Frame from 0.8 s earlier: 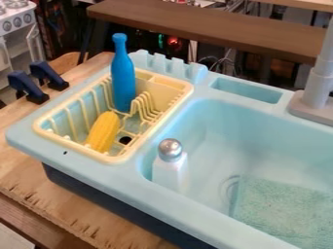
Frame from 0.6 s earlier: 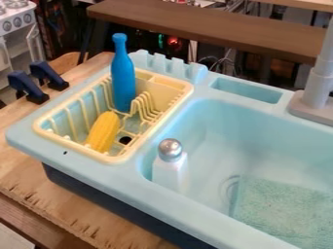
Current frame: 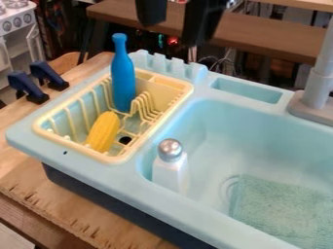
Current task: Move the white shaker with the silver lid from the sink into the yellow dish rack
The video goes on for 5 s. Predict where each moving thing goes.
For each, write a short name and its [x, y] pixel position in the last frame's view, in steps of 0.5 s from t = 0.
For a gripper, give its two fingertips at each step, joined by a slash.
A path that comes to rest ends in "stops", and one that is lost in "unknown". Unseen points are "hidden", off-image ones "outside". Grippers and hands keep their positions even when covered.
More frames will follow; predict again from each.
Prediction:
white shaker with silver lid: [170, 169] [170, 169] [170, 169] [170, 169] [170, 169] [171, 158] [171, 112] [169, 72] [157, 64] [150, 73] [153, 80]
black robot gripper: [153, 24]/[196, 43] [149, 74]/[188, 94] [148, 115]/[185, 135] [151, 138]/[187, 158] [151, 145]/[180, 161] [156, 140]/[175, 150] [157, 90]/[175, 96] [155, 47]/[171, 50] [142, 40]/[159, 42] [135, 50]/[151, 54] [138, 58]/[153, 63]

